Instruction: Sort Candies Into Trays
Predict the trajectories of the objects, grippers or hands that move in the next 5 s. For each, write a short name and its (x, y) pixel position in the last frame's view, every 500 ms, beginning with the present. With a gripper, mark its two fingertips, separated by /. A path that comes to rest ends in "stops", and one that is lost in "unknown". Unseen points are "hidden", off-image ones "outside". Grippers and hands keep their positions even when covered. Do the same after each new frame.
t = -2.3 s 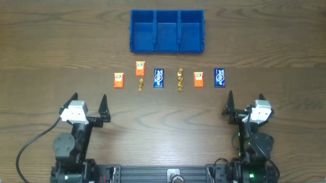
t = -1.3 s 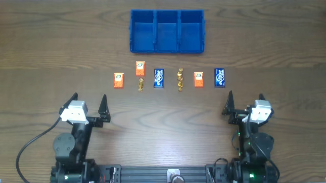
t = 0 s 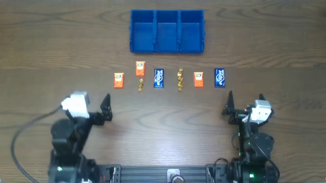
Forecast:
orange Tic Tac box: (119, 80) (119, 80) (119, 80) (119, 81) (119, 81) (121, 76) (135, 49) (144, 34) (145, 38) stops
left gripper: (79, 92)/(108, 93) (94, 83)/(120, 84) (107, 77)/(130, 77) (112, 80)/(129, 80) (114, 81)/(125, 81) (116, 74)/(127, 74) (130, 47)/(141, 47) (137, 31)/(151, 31) (134, 29)/(154, 29) (131, 42)/(155, 43) (130, 70)/(152, 72)

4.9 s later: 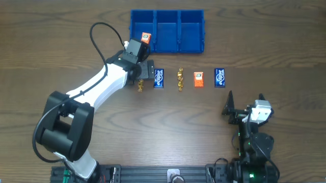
left gripper: (130, 70)/(152, 72) (130, 71)/(152, 73) (136, 64)/(154, 65) (141, 56)/(155, 58) (144, 46)/(155, 47) (141, 35)/(152, 36) (140, 37)/(151, 38) (149, 45)/(162, 47) (174, 65)/(193, 67) (191, 77)/(211, 80) (195, 79)/(211, 82)

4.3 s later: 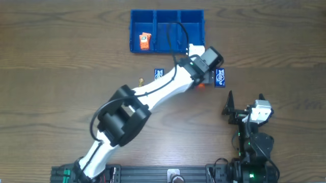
orange Tic Tac box: (199, 79) hidden hidden hidden hidden hidden hidden hidden (142, 38) stops
left gripper: (189, 77)/(211, 79) (193, 79)/(211, 81) (197, 80)/(210, 83) (183, 61)/(195, 63) (168, 41)/(180, 43) (154, 26)/(166, 28) (145, 29)/(156, 31) (140, 33)/(152, 34) (135, 32)/(156, 32) (100, 15)/(130, 17) (62, 55)/(96, 55)

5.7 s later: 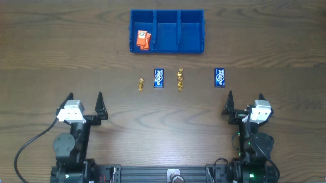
right gripper: (231, 90)/(261, 94) (231, 90)/(261, 94) (230, 88)/(261, 91) (224, 84)/(253, 86) (210, 79)/(234, 79) (207, 79)/(230, 79) (208, 79)/(229, 79) (213, 79)/(226, 79) (209, 72)/(221, 72) (196, 62)/(208, 62) (171, 47)/(183, 47)

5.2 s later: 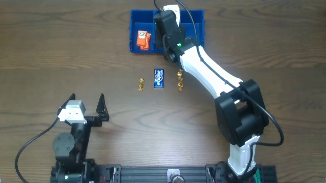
right gripper: (160, 41)/(173, 41) (156, 41)/(173, 40) (151, 41)/(173, 40) (146, 68)/(169, 66) (144, 79)/(166, 78) (147, 64)/(166, 64) (151, 45)/(166, 44) (158, 29)/(170, 28) (158, 36)/(171, 35) (158, 37)/(171, 36) (154, 39)/(172, 38)

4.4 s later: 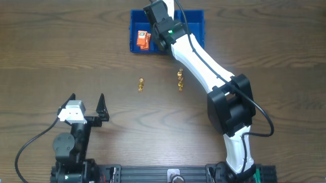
right gripper: (158, 37)/(171, 36) (155, 39)/(171, 38) (151, 41)/(172, 40) (143, 53)/(166, 52) (132, 71)/(155, 70) (125, 85)/(145, 85) (133, 85)/(142, 85) (148, 67)/(155, 66) (164, 43)/(171, 43) (177, 33)/(183, 32) (186, 27)/(193, 26)

